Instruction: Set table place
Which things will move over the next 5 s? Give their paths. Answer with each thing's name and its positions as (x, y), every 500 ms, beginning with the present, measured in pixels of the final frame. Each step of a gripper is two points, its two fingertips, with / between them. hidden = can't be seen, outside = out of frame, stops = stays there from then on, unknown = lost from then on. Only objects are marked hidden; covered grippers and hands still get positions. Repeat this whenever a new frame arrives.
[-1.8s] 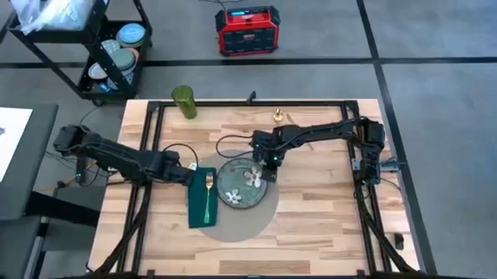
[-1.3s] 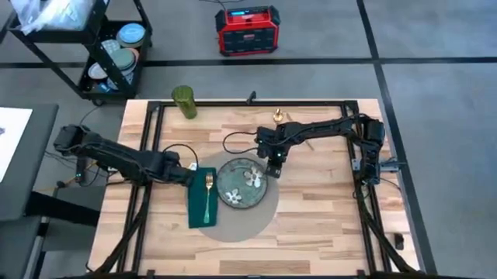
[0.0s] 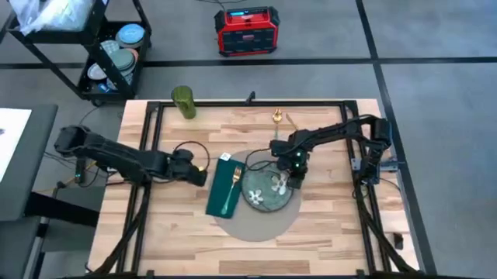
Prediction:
green plate with white flowers: (267, 186) (273, 177) (265, 185) (266, 185) (266, 184) (266, 184) (266, 184) (266, 184) (266, 184) (266, 184) (253, 186)
round gray placemat: (256, 195) (264, 191) (256, 197) (255, 197) (256, 196) (256, 196) (256, 196) (256, 196) (256, 196) (256, 196) (244, 199)
dark green napkin: (225, 188) (234, 195) (225, 196) (225, 197) (226, 198) (226, 198) (226, 198) (226, 198) (226, 198) (225, 198) (213, 201)
gold fork with green handle: (231, 189) (241, 193) (232, 196) (232, 197) (232, 197) (232, 197) (232, 197) (232, 197) (232, 197) (232, 197) (219, 201)
left gripper: (202, 184)/(205, 177) (216, 186)/(218, 179) (212, 182)/(214, 176) (212, 181)/(215, 175) (211, 178)/(213, 171) (209, 175)/(211, 167) (209, 183)/(211, 174) (214, 188)/(217, 179) (214, 189)/(217, 181) (215, 190)/(217, 183) (204, 192)/(207, 187)
right gripper: (290, 185)/(297, 187) (293, 176)/(300, 177) (290, 186)/(297, 187) (287, 175)/(295, 177) (284, 172)/(293, 175) stops

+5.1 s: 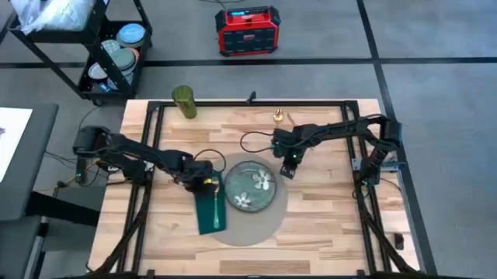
green plate with white flowers: (250, 186) (252, 186) (254, 186) (256, 186) (257, 187) stops
dark green napkin: (210, 202) (212, 202) (214, 201) (215, 199) (216, 197) (214, 196) (208, 196) (202, 197) (198, 195) stops
gold fork with green handle: (216, 201) (218, 200) (219, 199) (221, 198) (222, 196) (220, 195) (213, 196) (207, 196) (202, 195) stops
left gripper: (201, 193)/(204, 188) (203, 192)/(206, 188) (205, 192)/(208, 187) (206, 190)/(209, 185) (208, 187)/(211, 183) (207, 187)/(210, 182) (203, 189)/(207, 185) (199, 191)/(203, 188) (196, 191)/(200, 188) (196, 188)/(200, 185) (202, 179)/(208, 173)

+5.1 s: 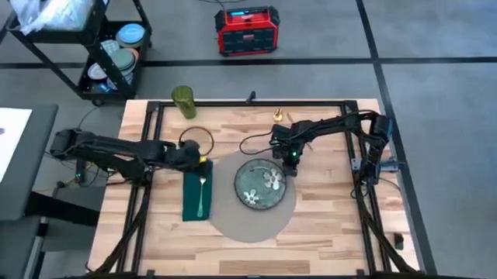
left gripper: (203, 176)/(209, 170) (223, 174)/(228, 166) (225, 173)/(229, 165) (227, 172)/(231, 164) (228, 168)/(231, 160) (227, 179)/(231, 172) (231, 188)/(238, 181) (235, 190)/(242, 184) (235, 190)/(242, 184) (235, 188)/(243, 182) (236, 186)/(244, 180)
right gripper: (285, 174)/(293, 175) (288, 174)/(295, 176) (287, 169)/(294, 171) (285, 164)/(292, 165) (284, 167)/(290, 169) (284, 169)/(289, 170) (283, 170)/(289, 171) (283, 170)/(289, 172) (283, 168)/(289, 169) (282, 169)/(288, 171) (280, 173)/(285, 174)

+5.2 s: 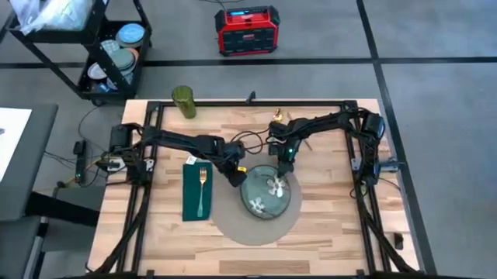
green plate with white flowers: (266, 191) (268, 196) (265, 198) (261, 199) (257, 200) (255, 199) stops
round gray placemat: (256, 199) (259, 200) (262, 201) stops
left gripper: (237, 185)/(245, 179) (239, 179)/(247, 173) (232, 176)/(240, 170) (224, 173)/(231, 167) (217, 170)/(224, 164) (217, 170)/(224, 164) (217, 170)/(224, 164) (216, 170)/(224, 164) (214, 167)/(223, 160) (217, 169)/(225, 163) (222, 173)/(230, 167)
right gripper: (279, 174)/(284, 175) (277, 176)/(283, 176) (271, 176)/(276, 177) (264, 176)/(269, 177) (258, 177)/(262, 177) (257, 176)/(262, 176) (256, 175)/(261, 175) (256, 174)/(262, 174) (260, 166)/(269, 166) (269, 163)/(278, 163) (273, 167)/(282, 167)

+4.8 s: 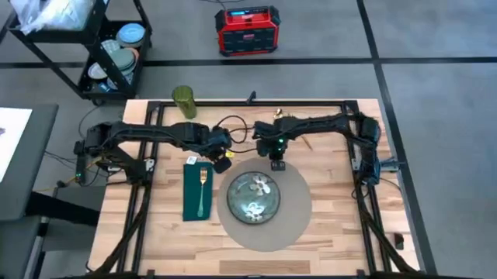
green plate with white flowers: (254, 198) (254, 193) (255, 189) stops
round gray placemat: (265, 204) (265, 199) (265, 195) stops
slim gold knife: (300, 132) (300, 132) (300, 132) (300, 132) (300, 132) (300, 132) (301, 132) (301, 135) (301, 146) hidden hidden
left gripper: (221, 172)/(229, 166) (224, 174)/(232, 168) (227, 177)/(235, 170) (229, 178)/(237, 171) (229, 179)/(237, 172) (224, 177)/(232, 171) (221, 176)/(229, 170) (218, 175)/(227, 170) (217, 172)/(227, 166) (217, 169)/(227, 164) (218, 167)/(227, 162)
right gripper: (273, 169)/(283, 169) (273, 163)/(282, 164) (272, 158)/(281, 159) (269, 150)/(278, 151) (284, 132)/(293, 135) (292, 129)/(299, 133) (291, 132)/(298, 137) (289, 136)/(296, 142) (290, 150)/(296, 155) (292, 164)/(299, 169) (307, 164)/(315, 168)

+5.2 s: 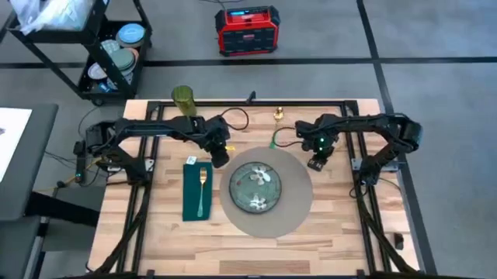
left gripper: (218, 167)/(228, 161) (220, 165)/(228, 159) (221, 163)/(229, 157) (220, 164)/(228, 157) (215, 170)/(223, 163) (217, 169)/(224, 162) (217, 169)/(225, 162) (217, 168)/(225, 161) (217, 170)/(224, 163) (214, 174)/(222, 167) (214, 177)/(222, 170)
right gripper: (310, 166)/(318, 170) (314, 164)/(323, 167) (317, 164)/(327, 165) (319, 166)/(329, 166) (314, 169)/(325, 169) (308, 167)/(318, 167) (307, 167)/(317, 167) (306, 167)/(316, 167) (308, 165)/(318, 165) (315, 159)/(324, 162) (314, 152)/(321, 157)

